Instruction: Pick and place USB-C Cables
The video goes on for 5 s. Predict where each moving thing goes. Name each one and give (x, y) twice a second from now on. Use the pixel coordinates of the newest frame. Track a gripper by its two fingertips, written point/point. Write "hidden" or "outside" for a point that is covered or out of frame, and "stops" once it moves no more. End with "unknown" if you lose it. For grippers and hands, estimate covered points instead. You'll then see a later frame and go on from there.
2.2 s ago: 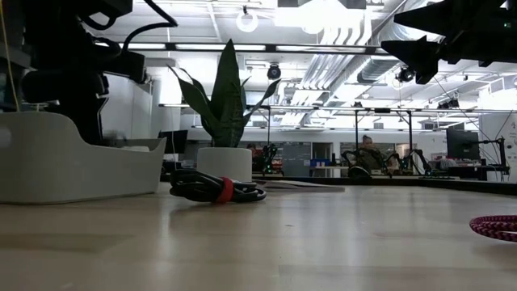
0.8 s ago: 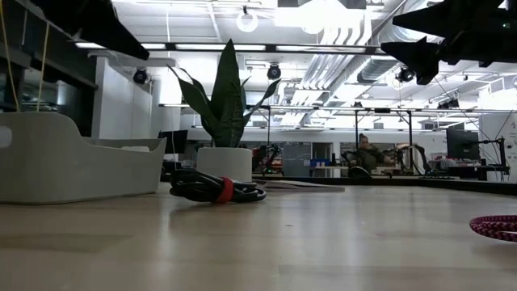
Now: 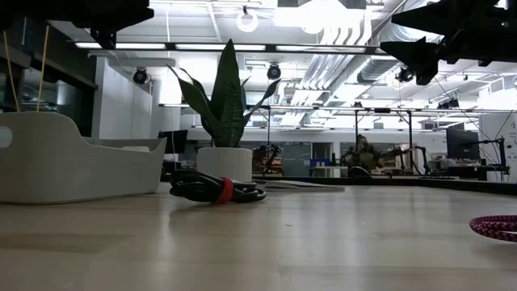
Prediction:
pink braided coiled cable: (499, 228) (499, 228) (499, 228) (499, 228) (499, 228) (499, 228) (499, 228) (498, 226) (490, 215) (496, 210) (501, 159)
robot's right gripper: (390, 20)/(379, 45) (392, 15)/(380, 42) outside outside outside/(456, 12) outside outside outside outside outside outside

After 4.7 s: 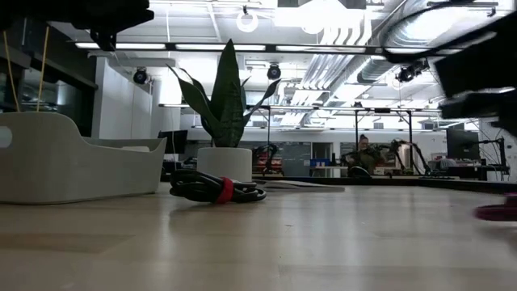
pink braided coiled cable: (502, 210) (499, 124) (378, 55) (286, 21) (270, 16) (269, 15) (266, 9) (239, 5) (227, 6) stops
robot's left gripper: (152, 14)/(149, 6) (152, 17)/(149, 9) (152, 16)/(149, 9) (152, 16)/(149, 7) (152, 12)/(150, 4) outside outside outside outside outside outside
robot's right gripper: outside outside (363, 41)/(363, 41) outside outside outside outside outside outside outside outside

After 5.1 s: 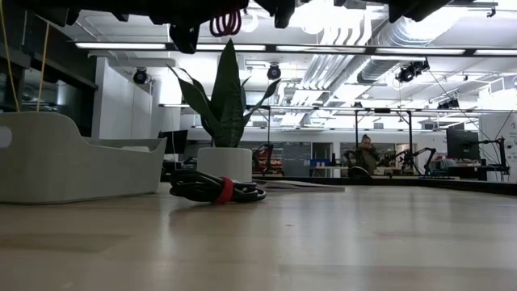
pink braided coiled cable: (225, 10) (181, 14) (138, 20) (127, 24) (126, 24) (124, 23) (115, 96) (115, 145) hidden hidden hidden
robot's left gripper: (245, 1)/(245, 1) (202, 13)/(202, 13) (149, 17)/(149, 17) (144, 30)/(144, 30) (144, 27)/(144, 27) (141, 28)/(141, 28) (106, 119)/(106, 119) (67, 171)/(67, 171) (71, 173)/(71, 173) (89, 168)/(89, 168) (89, 168)/(88, 168)
robot's right gripper: outside outside outside (305, 3)/(312, 19) outside/(361, 11) outside/(362, 1) outside/(361, 3) stops

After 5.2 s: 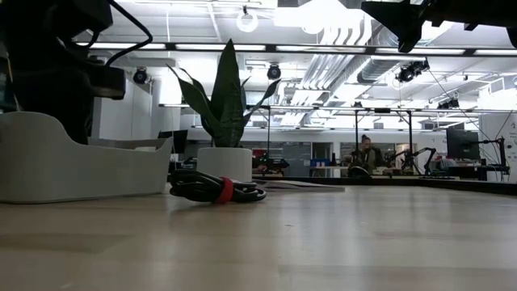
black coiled cable with red strap: (217, 188) (217, 188) (217, 188) (217, 188) (217, 188) (217, 188) (217, 188) (217, 188) (215, 187) (212, 185) (231, 167)
robot's left gripper: (91, 168)/(91, 167) (94, 167)/(93, 166) (170, 86)/(171, 75) outside outside stops
robot's right gripper: outside/(361, 4) outside/(361, 4) outside/(361, 4) outside/(361, 5) outside/(360, 6) outside/(336, 13) (259, 47)/(256, 65) (218, 152)/(218, 137) (224, 172)/(218, 159) (212, 210)/(208, 195) (221, 215)/(219, 205)

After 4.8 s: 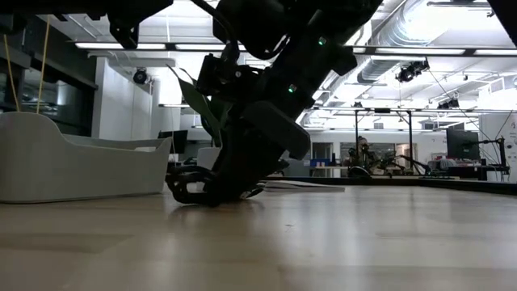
black coiled cable with red strap: (213, 185) (258, 140) (303, 95) (347, 49) (334, 29) (331, 32) (255, 45) (249, 39) (246, 39) (246, 43) (241, 50)
robot's left gripper: outside outside outside (171, 2)/outside (173, 12)/outside (174, 13)/outside (212, 27)/(210, 15) (224, 15)/(217, 1) (225, 1)/outside (225, 1)/outside (226, 12)/(226, 12)
robot's right gripper: (217, 214)/(214, 201) (252, 200)/(250, 198) (336, 181)/(335, 180) (333, 40)/(330, 45) (321, 16)/(318, 22) (317, 20)/(314, 26) (242, 31)/(242, 37) (222, 18)/(221, 24) (222, 21)/(222, 27) (223, 23)/(223, 31) (224, 24)/(225, 46)

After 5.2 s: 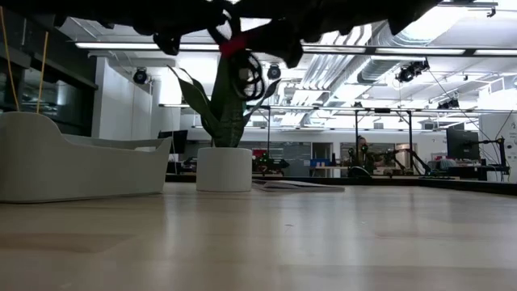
black coiled cable with red strap: (238, 53) (175, 59) (131, 82) (95, 144) (98, 151) hidden hidden hidden hidden hidden hidden
robot's left gripper: (223, 17)/(223, 17) (171, 29)/(171, 28) (139, 44)/(139, 44) (113, 116)/(113, 116) (118, 127)/(119, 128) (124, 126)/(127, 128) (180, 68)/(180, 66) (204, 38)/(199, 28) (157, 10)/outside (159, 25)/(154, 13) (156, 17)/(148, 0)
robot's right gripper: (231, 12)/(230, 39) (263, 41)/(268, 55) (266, 52)/(273, 64) (268, 55)/(275, 67) (268, 55)/(275, 68) (268, 55)/(275, 68) (268, 55)/(275, 68) (272, 62)/(279, 73) (309, 28)/(315, 40) (346, 10)/(348, 32) outside/(345, 20)

